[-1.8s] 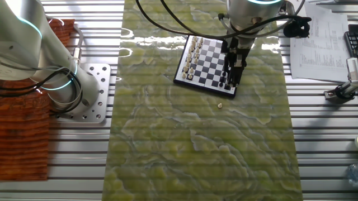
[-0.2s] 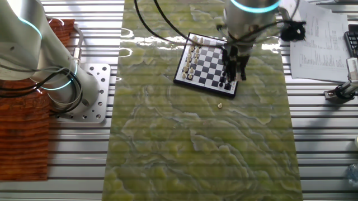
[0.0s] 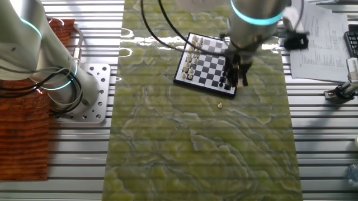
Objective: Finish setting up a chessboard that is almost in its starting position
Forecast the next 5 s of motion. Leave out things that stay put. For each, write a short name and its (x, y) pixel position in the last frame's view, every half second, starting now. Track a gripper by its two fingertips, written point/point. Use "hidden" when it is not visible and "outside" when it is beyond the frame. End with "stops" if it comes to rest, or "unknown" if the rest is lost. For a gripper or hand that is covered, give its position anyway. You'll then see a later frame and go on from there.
white chess pawn: (220, 106) (220, 106) (220, 106) (220, 106) (220, 106) (220, 106) (220, 106) (221, 105) (224, 96) (223, 73) (216, 66)
gripper: (230, 83)/(230, 83) (229, 96)/(229, 96) (229, 101)/(229, 101) (226, 100)/(228, 105) (224, 101)/(226, 106) (222, 100)/(223, 106) (221, 101)/(223, 106) (222, 103)/(223, 104) (225, 93)/(225, 94) (225, 69)/(225, 70) (216, 61)/(216, 62)

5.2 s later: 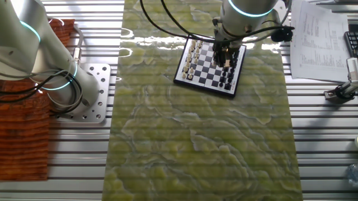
white chess pawn: (214, 65) (214, 65) (214, 65) (214, 65) (213, 65) (206, 61) (202, 61) (198, 61) (194, 61) (194, 63) (194, 65)
gripper: (216, 61)/(216, 62) (216, 62)/(216, 63) (216, 62)/(217, 64) (216, 62)/(216, 64) (215, 63)/(215, 64) (210, 60)/(210, 61) (193, 62)/(194, 63) (196, 56)/(196, 57) (197, 58)/(197, 60) (198, 59)/(198, 60) (198, 61)/(198, 63)

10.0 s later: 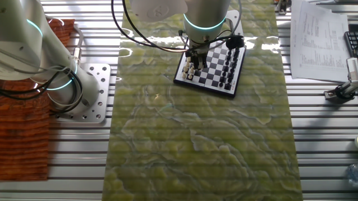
gripper: (195, 61)/(196, 66) (195, 60)/(196, 65) (195, 60)/(196, 64) (195, 62)/(196, 63) (196, 63)/(196, 64) (196, 62)/(196, 64) (196, 61)/(197, 66) (201, 59)/(202, 64) (207, 66)/(207, 66) (209, 73)/(209, 73) (206, 80)/(206, 80)

